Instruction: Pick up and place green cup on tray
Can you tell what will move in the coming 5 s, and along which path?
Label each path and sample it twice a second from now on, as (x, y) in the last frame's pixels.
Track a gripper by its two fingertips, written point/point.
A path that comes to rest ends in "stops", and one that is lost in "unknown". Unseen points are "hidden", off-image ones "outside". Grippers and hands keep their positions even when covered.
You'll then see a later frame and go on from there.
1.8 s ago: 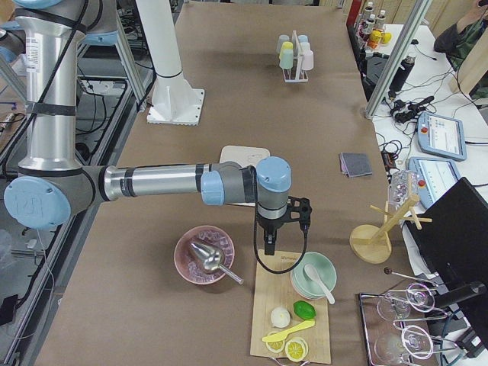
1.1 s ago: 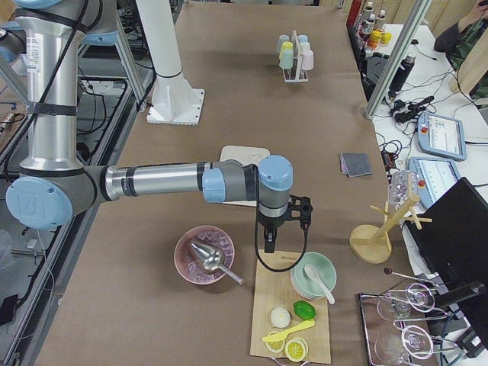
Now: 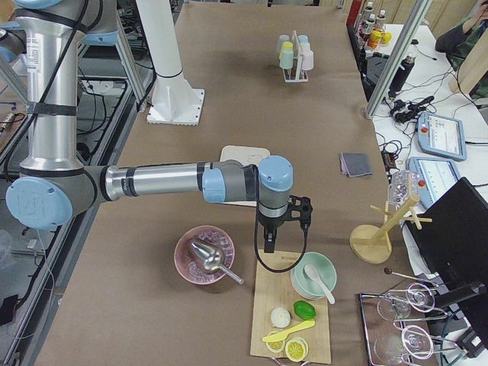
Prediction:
robot's left gripper: outside/(267, 6) (270, 5)/(266, 14) (270, 11)/(262, 21) (270, 23)/(257, 32) (269, 35)/(254, 40) (276, 41)/(261, 41) (283, 47)/(268, 44) (285, 52)/(271, 48) (286, 57)/(273, 51) (288, 59)/(275, 53) (289, 61)/(278, 54)
robot's right gripper: (271, 223)/(269, 249) (273, 220)/(272, 245) (276, 210)/(276, 235) (277, 204)/(274, 229) (283, 190)/(278, 213) (279, 173)/(276, 195) (261, 177)/(260, 198) (250, 186)/(249, 206) (246, 192)/(244, 211) (243, 195)/(242, 210) (242, 197)/(241, 208)

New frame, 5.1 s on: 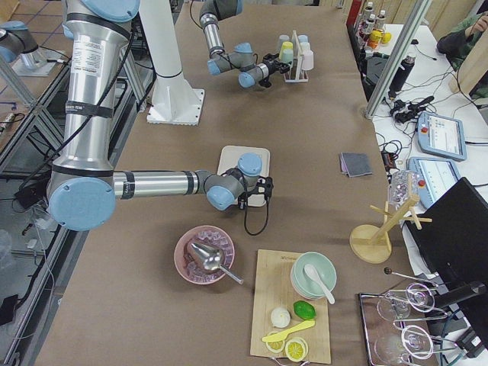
green cup: (287, 59) (287, 58) (287, 58) (287, 57) (287, 56) (287, 53) (285, 48) (283, 44) (279, 40) (276, 37) (274, 47)
cream tray: (242, 176) (244, 174) (245, 171) (256, 159) (270, 144) (280, 131) (286, 124) (289, 117) (283, 112) (277, 107) (275, 108)
robot's left gripper: (289, 62)/(278, 54) (290, 62)/(279, 55) (291, 61)/(280, 54) (293, 58)/(283, 51) (295, 56)/(284, 50) (294, 55)/(286, 50) (293, 52)/(285, 47) (290, 42)/(281, 37) (289, 35)/(280, 31) (284, 33)/(274, 33) (269, 37)/(259, 44)
robot's right gripper: (241, 197)/(240, 207) (241, 199)/(241, 203) (242, 200)/(242, 201) (258, 183)/(258, 184) (275, 163)/(275, 164) (284, 157)/(284, 157) (292, 146)/(292, 147) (289, 134)/(289, 134) (280, 126)/(280, 126) (277, 124)/(277, 125) (277, 127)/(277, 131)

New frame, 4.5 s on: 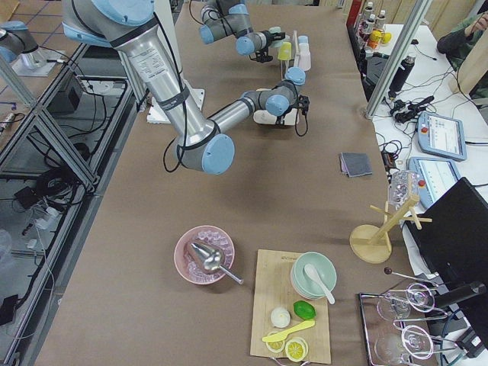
green cup: (275, 37) (274, 48) (272, 59) (278, 69) (287, 77) (290, 84) (286, 88) (283, 93) (282, 96) stops
robot's left gripper: (283, 33)/(272, 34) (268, 37)/(259, 45) (267, 53)/(261, 63) (275, 70)/(271, 80) (288, 82)/(286, 91) (290, 85)/(289, 94) (286, 90)/(285, 99) (285, 94)/(285, 102) (284, 97)/(285, 106) stops
robot's right gripper: (277, 124)/(277, 125) (278, 126)/(278, 131) (282, 121)/(281, 136) (284, 138)/(285, 156) (278, 173)/(281, 193) (270, 201)/(270, 224) (249, 224)/(244, 251) (257, 229)/(253, 256) (266, 222)/(262, 247) stops

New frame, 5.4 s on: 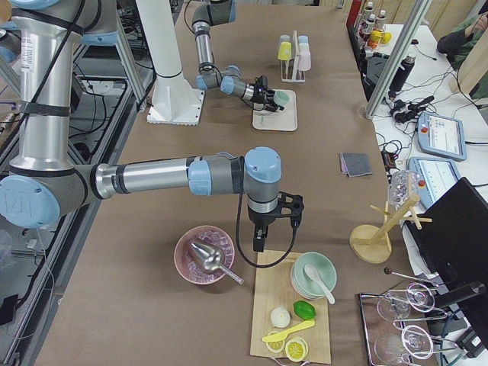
robot's left gripper: (282, 99)/(283, 108) (281, 100)/(282, 109) (279, 100)/(280, 110) (275, 100)/(276, 111) (270, 95)/(270, 105) (270, 81)/(268, 92) (292, 61)/(287, 71) (314, 33)/(310, 44) (308, 7)/(305, 17) outside/(287, 7) outside

